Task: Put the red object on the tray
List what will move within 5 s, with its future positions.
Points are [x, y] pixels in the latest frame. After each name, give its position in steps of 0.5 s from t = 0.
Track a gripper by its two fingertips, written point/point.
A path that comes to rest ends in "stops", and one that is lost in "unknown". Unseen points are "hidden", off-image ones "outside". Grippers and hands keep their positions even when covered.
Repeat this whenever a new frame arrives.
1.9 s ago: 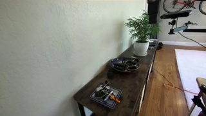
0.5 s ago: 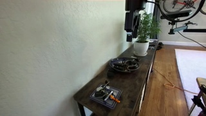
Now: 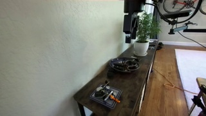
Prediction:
gripper: [133, 39]/[128, 42] [133, 42]/[128, 46] [128, 51]/[124, 57] [125, 54]/[120, 60] [125, 54]/[121, 60] [123, 55]/[118, 61] [117, 58]/[113, 64] [117, 58]/[113, 64] [115, 61]/[112, 68] [112, 65]/[109, 72] [109, 69]/[107, 75]

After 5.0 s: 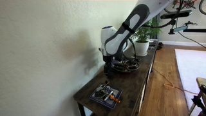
small dark round object: [111, 74] [111, 74] [111, 74] [111, 74] [111, 74] [111, 74] [109, 72] [110, 65] [115, 60] [119, 60] [122, 60]
gripper: [109, 69]/[107, 75] [109, 71]/[106, 78] [108, 72]/[106, 79] [109, 73]/[107, 79] [110, 73]/[108, 78] [109, 75]/[109, 77] [107, 72]/[106, 75] [108, 65]/[107, 67] [115, 58]/[114, 60] [119, 57]/[118, 59] [121, 59]/[120, 62]

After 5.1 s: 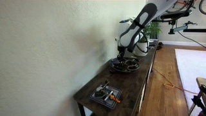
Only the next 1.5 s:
gripper: [122, 60]/[120, 62] [122, 59]/[120, 63] [121, 56]/[118, 62] [121, 53]/[117, 58]

